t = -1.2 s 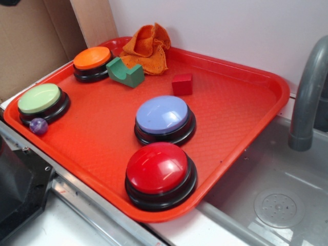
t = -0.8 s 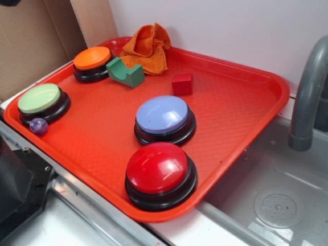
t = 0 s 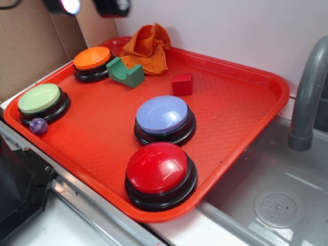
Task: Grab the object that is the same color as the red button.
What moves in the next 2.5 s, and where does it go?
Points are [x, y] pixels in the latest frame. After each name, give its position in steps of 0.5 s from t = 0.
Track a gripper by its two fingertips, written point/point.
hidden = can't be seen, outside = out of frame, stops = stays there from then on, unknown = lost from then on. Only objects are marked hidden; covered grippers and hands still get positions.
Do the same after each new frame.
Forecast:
robot's right gripper: [80, 17]/[121, 17] [134, 45]/[174, 40] [155, 68]/[192, 57] [162, 81]/[199, 73] [169, 85]/[202, 78] [173, 86]/[199, 80]

